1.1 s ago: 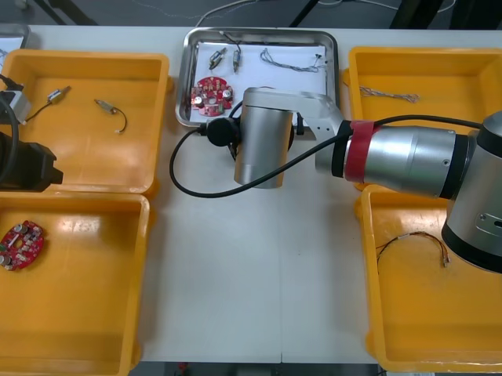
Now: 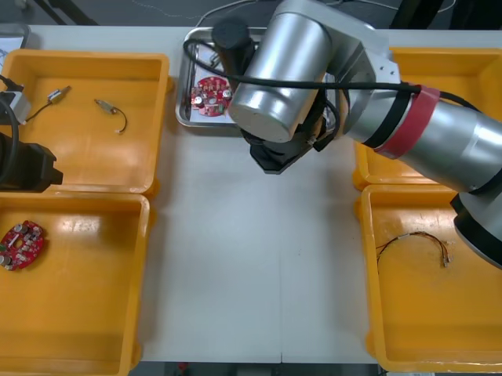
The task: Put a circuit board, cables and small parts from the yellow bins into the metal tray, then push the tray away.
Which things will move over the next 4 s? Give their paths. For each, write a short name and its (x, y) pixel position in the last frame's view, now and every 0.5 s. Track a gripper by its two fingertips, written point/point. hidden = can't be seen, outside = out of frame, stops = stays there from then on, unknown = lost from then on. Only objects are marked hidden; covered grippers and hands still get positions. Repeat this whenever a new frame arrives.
right gripper: (268, 135)/(289, 119) (335, 135)/(361, 126) (400, 147)/(427, 145) (448, 167)/(473, 170) (482, 190)/(500, 196) (482, 198)/(500, 206) (482, 205)/(500, 216) stops

